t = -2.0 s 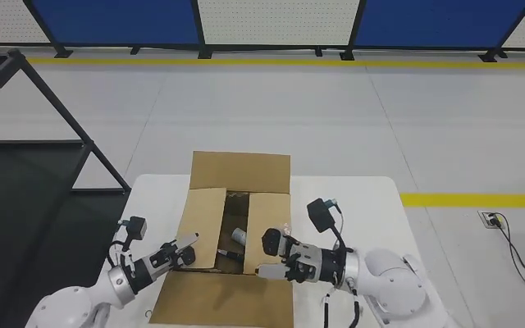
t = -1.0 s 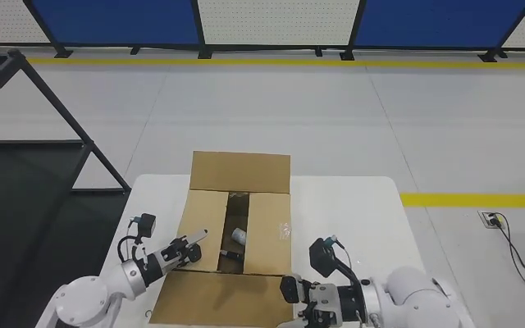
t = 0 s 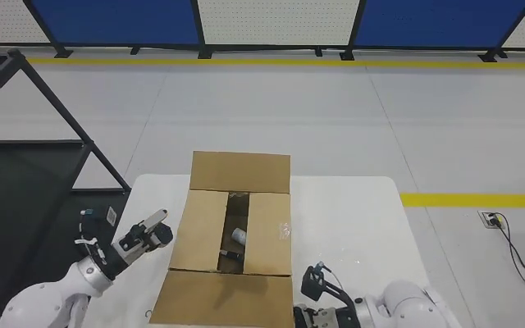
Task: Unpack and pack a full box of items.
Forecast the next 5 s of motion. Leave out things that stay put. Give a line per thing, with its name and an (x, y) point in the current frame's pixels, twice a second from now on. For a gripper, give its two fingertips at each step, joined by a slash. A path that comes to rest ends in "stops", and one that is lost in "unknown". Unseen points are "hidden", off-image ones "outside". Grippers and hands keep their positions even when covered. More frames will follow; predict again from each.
brown cardboard box: (231, 238) (231, 227) (232, 224) stops
robot's left gripper: (168, 230)/(164, 211) (99, 230)/(73, 211) (115, 235)/(99, 214) (154, 243)/(154, 221) (169, 246)/(173, 225) (136, 210)/(129, 187) (137, 201)/(128, 177) (154, 192)/(154, 167) (179, 170)/(187, 150) (179, 171)/(191, 151) (189, 170)/(207, 155)
robot's right gripper: outside/(293, 317) outside/(259, 292) (232, 283)/(251, 251) (236, 266)/(257, 241) (240, 262)/(261, 239) (241, 259)/(262, 237) (242, 252)/(263, 231) (240, 259)/(261, 234) (243, 271)/(264, 245) stops

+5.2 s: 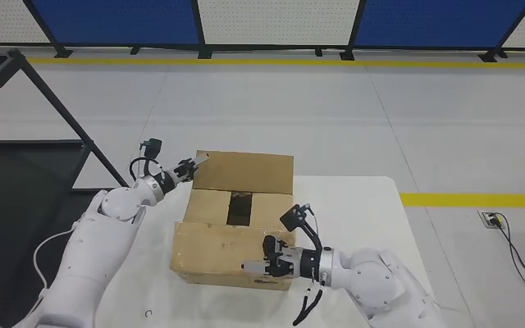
brown cardboard box: (235, 223) (236, 230) (236, 236) (236, 239) stops
robot's left gripper: (191, 169)/(208, 154) (193, 171)/(205, 157) (194, 164)/(195, 154) (195, 194)/(192, 186) (179, 187)/(174, 173) (182, 225)/(184, 213) (179, 223)/(177, 210) (190, 213)/(180, 196) (195, 220)/(190, 203) stops
robot's right gripper: (243, 267)/(266, 243) (241, 266)/(264, 242) (247, 253)/(271, 237) (252, 235)/(271, 227) (251, 220)/(271, 222) (251, 220)/(271, 223) (251, 221)/(272, 223) (250, 227)/(269, 227) (266, 223)/(281, 222) (306, 234)/(321, 235) (311, 247)/(324, 250)

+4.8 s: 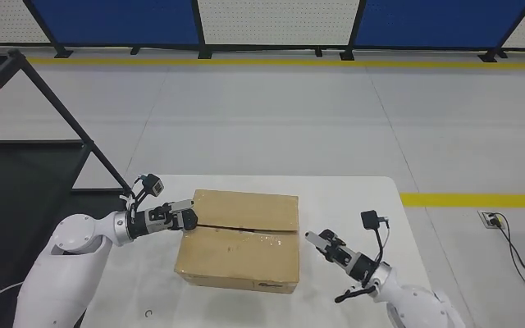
brown cardboard box: (239, 240) (239, 240) (239, 240) (237, 240) (234, 239) (230, 238) (227, 237) (225, 236) stops
robot's right gripper: (307, 235)/(321, 237) (312, 262)/(329, 257) (312, 262)/(329, 257) (300, 272)/(339, 244) (304, 265)/(344, 241) (298, 270)/(335, 241) (289, 257)/(323, 229) (290, 250)/(325, 224) (290, 262)/(332, 238) (300, 275)/(339, 253) (313, 276)/(323, 270)

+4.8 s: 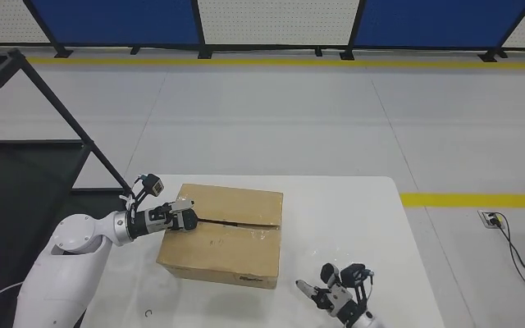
clear tape strip: (326, 261) (326, 261) (326, 261) (324, 261) (319, 259) (317, 252) (318, 246) (320, 242) (318, 240) (315, 238) (311, 235)
robot's left gripper: (196, 219)/(191, 201) (196, 219)/(191, 201) (196, 219)/(191, 201) (196, 219)/(191, 201) (196, 219)/(191, 201) (196, 219)/(191, 201) (196, 219)/(191, 201) (196, 218)/(191, 201) (194, 217)/(186, 195) stops
robot's right gripper: (296, 284)/(326, 266) (318, 271)/(320, 269) (303, 261)/(296, 272) (295, 255)/(286, 266) (287, 247)/(282, 256) (308, 237)/(296, 243) (325, 225)/(307, 236) (341, 224)/(317, 232) (350, 224)/(323, 229) (356, 225)/(329, 226) (344, 237)/(318, 228)

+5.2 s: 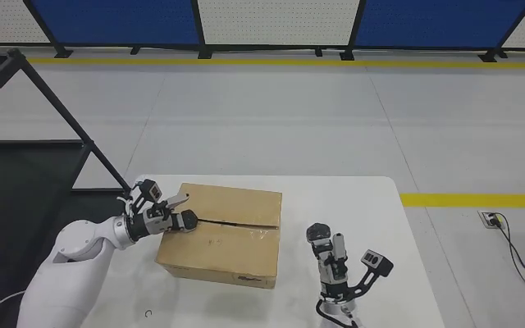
brown cardboard box: (222, 235) (222, 235) (222, 235) (222, 235) (222, 235) (222, 235) (222, 235) (222, 235) (222, 235) (230, 234) (235, 235)
clear tape strip: (308, 234) (304, 228) (297, 223) (283, 218) (266, 213) (249, 208) (238, 207) (232, 208) (228, 209) (234, 212) (238, 212)
robot's left gripper: (196, 219)/(186, 194) (190, 221)/(176, 196) (188, 218)/(173, 192) (183, 220)/(165, 191) (179, 221)/(158, 192) (174, 222)/(150, 194) (170, 226)/(143, 199) (164, 232)/(132, 208) (153, 238)/(117, 216) (172, 245)/(149, 219) (177, 249)/(154, 224)
robot's right gripper: (339, 236)/(315, 225) (330, 239)/(310, 223) (326, 232)/(306, 218) (287, 223)/(282, 208) (256, 219)/(262, 204) (227, 213)/(242, 198) (207, 211)/(230, 196) (187, 206)/(217, 194) (166, 204)/(203, 192) (161, 203)/(199, 192) (157, 206)/(196, 195)

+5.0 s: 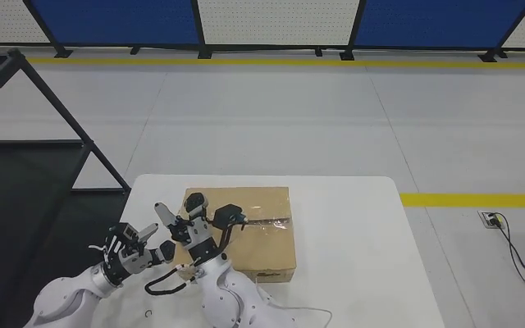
robot's left gripper: (177, 249)/(154, 224) (171, 250)/(144, 225) (152, 237)/(132, 221) (141, 226)/(145, 240) (136, 220)/(141, 236) (150, 196)/(177, 229) (163, 196)/(192, 231) (175, 194)/(208, 236) (177, 192)/(210, 231) (166, 187)/(202, 221) (159, 185)/(197, 216)
robot's right gripper: (157, 206)/(196, 195) (152, 210)/(192, 200) (170, 205)/(201, 192) (220, 226)/(230, 202) (228, 232)/(235, 205) (263, 250)/(256, 209) (270, 250)/(264, 211) (287, 248)/(275, 211) (294, 249)/(280, 212) stops

